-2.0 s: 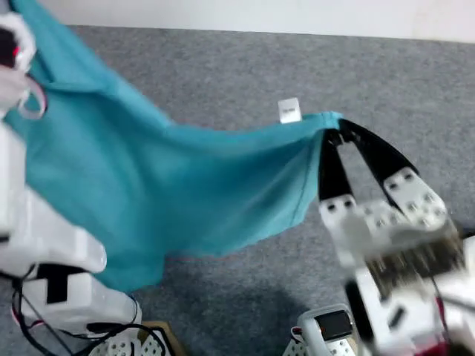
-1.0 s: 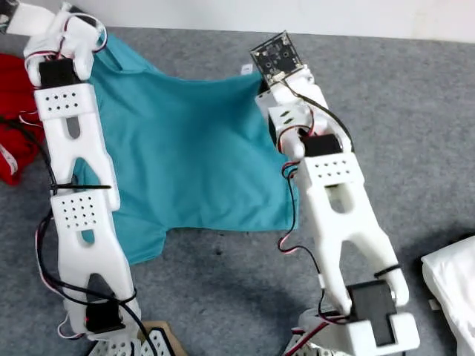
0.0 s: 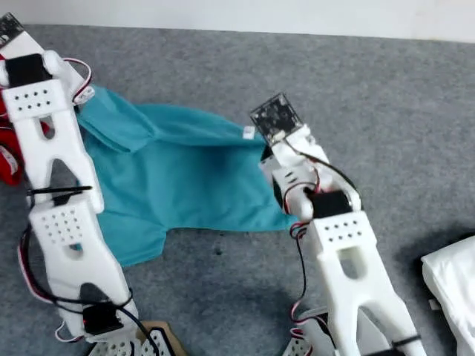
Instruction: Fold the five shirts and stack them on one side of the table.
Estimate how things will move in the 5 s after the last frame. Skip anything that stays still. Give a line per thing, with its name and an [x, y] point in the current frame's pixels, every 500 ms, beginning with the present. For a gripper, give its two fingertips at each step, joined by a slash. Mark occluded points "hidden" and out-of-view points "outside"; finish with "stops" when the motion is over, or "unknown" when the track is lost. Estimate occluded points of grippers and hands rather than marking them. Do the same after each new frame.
teal T-shirt: [169, 174] [171, 182] [171, 185] stops
left gripper: [76, 119]/[80, 116] [76, 169]/[80, 165] [82, 220]/[86, 217] [88, 237]/[114, 218] [92, 247]/[132, 220] [92, 249]/[133, 220] [92, 250]/[133, 220] [92, 253]/[133, 221] [90, 254]/[130, 222] [92, 251]/[130, 230] [92, 251]/[133, 234]
right gripper: [264, 150]/[269, 146] [268, 170]/[273, 166] [272, 188]/[277, 185] [272, 192]/[277, 188] [273, 198]/[280, 193] [275, 209]/[286, 201] [277, 219]/[292, 208] [291, 199]/[318, 182] stops

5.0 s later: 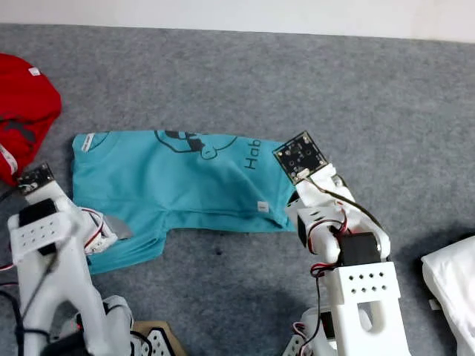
left gripper: [92, 251]/[133, 234] [91, 254]/[132, 232] [90, 256]/[127, 235] [89, 257]/[113, 246] [87, 255]/[103, 251] [86, 254]/[101, 252] [87, 258]/[97, 258] [80, 255]/[84, 255] [78, 260]/[117, 240] [83, 265]/[124, 238] [85, 263]/[98, 259]

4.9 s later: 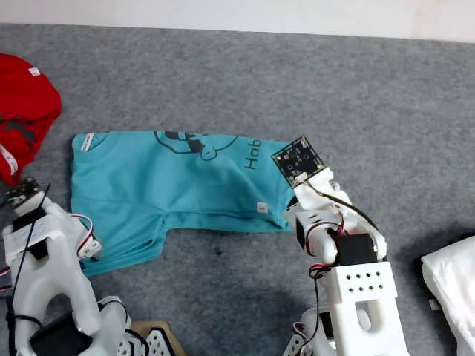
left gripper: [85, 263]/[99, 260] [86, 261]/[93, 259] [86, 260]/[91, 259] [82, 264]/[87, 263] [79, 266]/[102, 258] [80, 267]/[121, 250] [80, 269]/[122, 250] [81, 271]/[124, 249] [81, 272]/[123, 250] [85, 265]/[104, 256] [87, 238]/[92, 237]

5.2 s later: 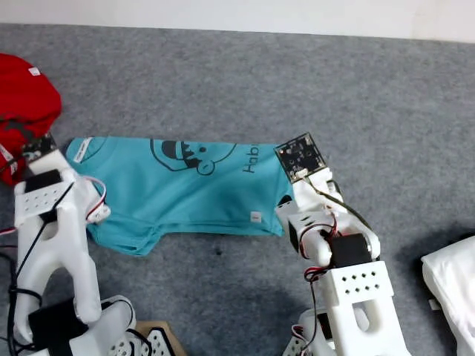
teal T-shirt: [171, 191] [177, 186] [182, 182] stops
left gripper: [87, 223]/[92, 222] [91, 195]/[97, 194] [93, 177]/[111, 169] [93, 172]/[137, 146] [91, 169]/[147, 135] [91, 184]/[131, 176] [90, 212]/[95, 222] [109, 200]/[114, 205] [123, 185]/[127, 189] [125, 161]/[129, 165] [112, 165]/[140, 174]
right gripper: [285, 200]/[314, 185] [284, 205]/[313, 189] [281, 208]/[309, 192] [276, 213]/[303, 196] [275, 215]/[303, 198] stops

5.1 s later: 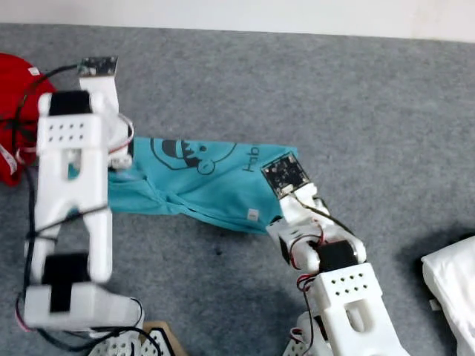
teal T-shirt: [183, 182] [183, 182] [183, 182] [183, 182] [183, 182] [183, 182] [177, 180] [166, 177] [156, 174] [145, 174] [144, 177]
left gripper: [108, 167]/[143, 178] [119, 177]/[139, 184] [130, 188]/[134, 191] [131, 186]/[135, 189] [131, 186]/[135, 189] [131, 186]/[135, 189] [115, 190]/[119, 193] [88, 196]/[92, 199] [61, 202]/[66, 205] [51, 207]/[55, 210] [47, 206]/[51, 209]
right gripper: [275, 218]/[303, 201] [276, 206]/[304, 194] [276, 194]/[304, 187] [269, 196]/[295, 190] [272, 199]/[294, 194] [276, 198]/[286, 196] [251, 193]/[257, 191] [207, 187]/[211, 184] [162, 181]/[166, 177] [109, 187]/[113, 184] [105, 185]/[111, 180]

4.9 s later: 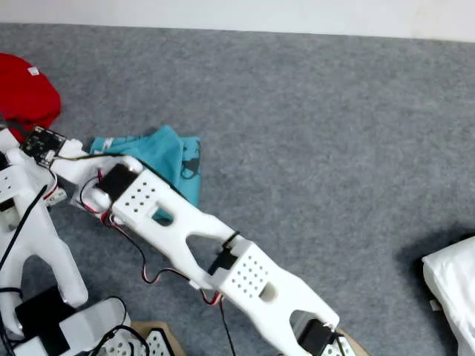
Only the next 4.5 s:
left gripper: [46, 207]/[50, 210] [50, 204]/[55, 207] [68, 171]/[72, 174] [105, 156]/[110, 159] [130, 159]/[136, 163] [131, 164]/[135, 167] [110, 172]/[115, 175] [89, 187]/[93, 190] [73, 181]/[77, 184] [91, 168]/[95, 171]
right gripper: [99, 190]/[104, 186] [126, 167]/[141, 154] [188, 176]/[207, 162] [224, 209]/[243, 195] [226, 215]/[246, 201] stops

